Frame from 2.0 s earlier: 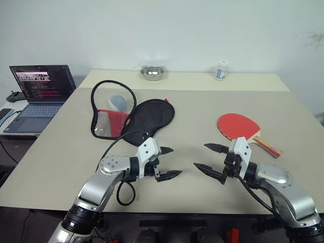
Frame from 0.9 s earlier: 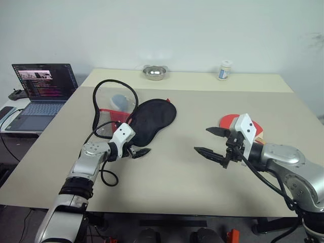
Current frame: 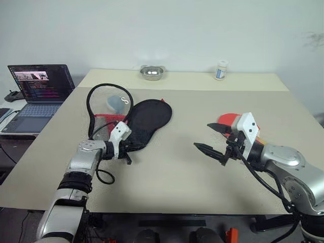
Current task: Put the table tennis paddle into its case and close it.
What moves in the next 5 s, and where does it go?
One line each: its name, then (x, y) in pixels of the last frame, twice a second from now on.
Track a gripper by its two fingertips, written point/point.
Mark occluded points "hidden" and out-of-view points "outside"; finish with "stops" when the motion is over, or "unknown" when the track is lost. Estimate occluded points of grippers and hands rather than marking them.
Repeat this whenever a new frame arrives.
red and black paddle case: (128, 118) (161, 126) (168, 132) (167, 132) (167, 132) (167, 131) (168, 133) (171, 137) (170, 138) (168, 138) (166, 139)
pale blue plush zipper charm: (115, 104) (147, 108) (147, 113) (146, 113) (146, 113) (146, 114) (147, 115) (148, 115) (147, 116) (144, 116) (142, 117)
left gripper: (144, 143)/(146, 146) (180, 155)/(183, 158) (197, 162)/(200, 165) (165, 137)/(172, 153) (160, 135)/(167, 151) (160, 134)/(167, 150) (163, 135)/(170, 151) (165, 135)/(171, 151) (171, 132)/(176, 150) (180, 127)/(184, 147) (178, 129)/(182, 149)
right gripper: (207, 125)/(193, 143) (215, 130)/(202, 147) (224, 131)/(211, 149) (222, 138)/(207, 150) (206, 142)/(194, 154) (196, 145)/(188, 153) (199, 148)/(197, 151) (212, 144)/(205, 150) (239, 136)/(226, 146) (264, 134)/(251, 143) (262, 136)/(248, 143)

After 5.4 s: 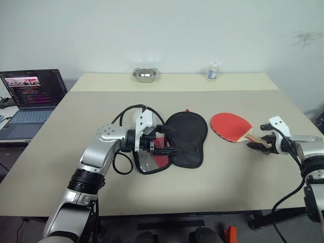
red table tennis paddle: (237, 130) (233, 129) (233, 126) (207, 114) (194, 123) (190, 128) (185, 129) stops
left gripper: (177, 130)/(180, 150) (178, 130)/(181, 150) (177, 130)/(181, 149) (169, 128)/(174, 146) (162, 123)/(168, 141) (161, 123)/(167, 140) (161, 123)/(168, 141) (163, 123)/(168, 141) (158, 124)/(164, 141) (152, 126)/(157, 144) (150, 127)/(155, 144)
right gripper: (261, 137)/(246, 144) (253, 136)/(241, 142) (245, 135)/(240, 138) (216, 129)/(212, 131) (201, 138)/(197, 140) (197, 143)/(192, 146) (193, 145)/(188, 147) (194, 140)/(182, 143) (205, 138)/(189, 140) (197, 142)/(181, 151) (193, 143)/(179, 155)

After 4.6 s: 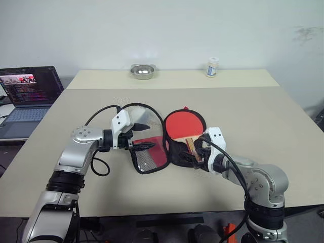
red and black paddle case: (163, 138) (163, 138) (163, 138) (163, 137) (179, 133) (188, 136) (184, 135) (187, 136) (182, 136) (172, 149) (177, 159)
red table tennis paddle: (185, 131) (185, 131) (185, 131) (185, 131) (188, 131) (188, 131) (185, 131) (187, 131) (183, 132) (173, 143) (177, 152)
pale blue plush zipper charm: (138, 116) (138, 116) (138, 116) (138, 115) (142, 115) (142, 115) (139, 115) (142, 115) (138, 116) (136, 117) (140, 123)
left gripper: (150, 127)/(155, 144) (150, 128)/(155, 144) (135, 133)/(141, 148) (111, 155)/(112, 157) (157, 138)/(157, 141) (183, 132)/(183, 134) (161, 137)/(161, 139) (158, 135)/(158, 137) (157, 136)/(157, 138) (153, 161)/(153, 164) (155, 165)/(155, 168)
right gripper: (194, 143)/(179, 154) (193, 143)/(179, 155) (210, 130)/(197, 146) (216, 128)/(208, 150) (227, 131)/(218, 153) (230, 132)/(220, 152) (208, 135)/(194, 143) (209, 137)/(196, 143) (193, 141)/(191, 143) (180, 155)/(178, 157) (186, 165)/(184, 167)

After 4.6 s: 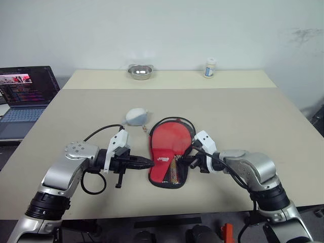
red and black paddle case: (171, 152) (178, 160) (185, 169) (185, 170) (185, 170) (185, 170) (185, 170) (186, 170) (187, 170) (189, 170) (190, 170)
red table tennis paddle: (172, 146) (179, 154) (185, 162) (185, 162) (185, 162) (185, 162) (185, 162) (186, 162) (188, 162) (189, 163) (191, 163)
pale blue plush zipper charm: (136, 117) (141, 124) (146, 131) (146, 131) (146, 131) (146, 131) (146, 131) (154, 127) (163, 123) (173, 120) (195, 122)
left gripper: (154, 162)/(154, 165) (156, 166)/(156, 168) (157, 170)/(157, 172) (159, 169)/(159, 171) (156, 163)/(156, 166) (143, 118)/(152, 134) (143, 123)/(154, 135) (152, 121)/(161, 130) (163, 120)/(169, 125) (173, 118)/(177, 122) (194, 120)/(197, 125)
right gripper: (179, 158)/(177, 161) (188, 166)/(186, 169) (197, 174)/(195, 176) (212, 172)/(202, 181) (190, 133)/(178, 148) (181, 148)/(170, 164) (179, 147)/(168, 162) (180, 147)/(169, 163) (181, 149)/(170, 165) (182, 150)/(171, 167) (183, 155)/(172, 172)

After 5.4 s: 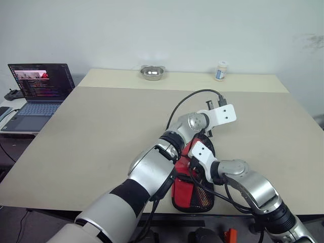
red and black paddle case: (191, 171) (189, 170) (188, 170) (190, 171) (191, 171) (193, 170) (194, 170) (196, 171) (201, 173) stops
red table tennis paddle: (191, 163) (190, 163) (189, 162) (190, 163) (192, 163) (193, 162) (195, 163) (196, 163) (201, 166) stops
pale blue plush zipper charm: (210, 125) (215, 129) (218, 132) (216, 132) (217, 132) (218, 132) (219, 132) (220, 131) (242, 156) (241, 198) (234, 217)
left gripper: (209, 122)/(210, 128) (214, 125)/(217, 135) (211, 121)/(221, 135) (183, 95)/(198, 102) (193, 124)/(196, 141) (186, 137)/(192, 155) (188, 139)/(194, 157) (191, 142)/(195, 161) (196, 146)/(199, 164) (199, 148)/(202, 166) (199, 148)/(203, 167)
right gripper: (184, 157)/(173, 175) (183, 157)/(172, 174) (183, 156)/(172, 173) (191, 161)/(180, 180) (213, 145)/(202, 167) (226, 119)/(212, 133) (220, 123)/(210, 131) (219, 126)/(215, 131) (240, 152)/(236, 157) (243, 195)/(239, 202) (239, 198)/(234, 209)

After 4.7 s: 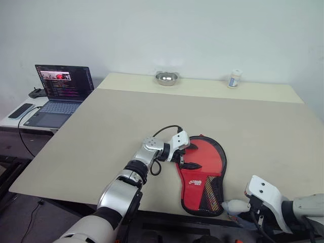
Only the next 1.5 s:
pale blue plush zipper charm: (239, 212) (231, 221) (222, 231) (222, 237)
right gripper: (242, 209)/(237, 215) (238, 191)/(232, 205) (233, 174)/(227, 194) (230, 150)/(223, 170)

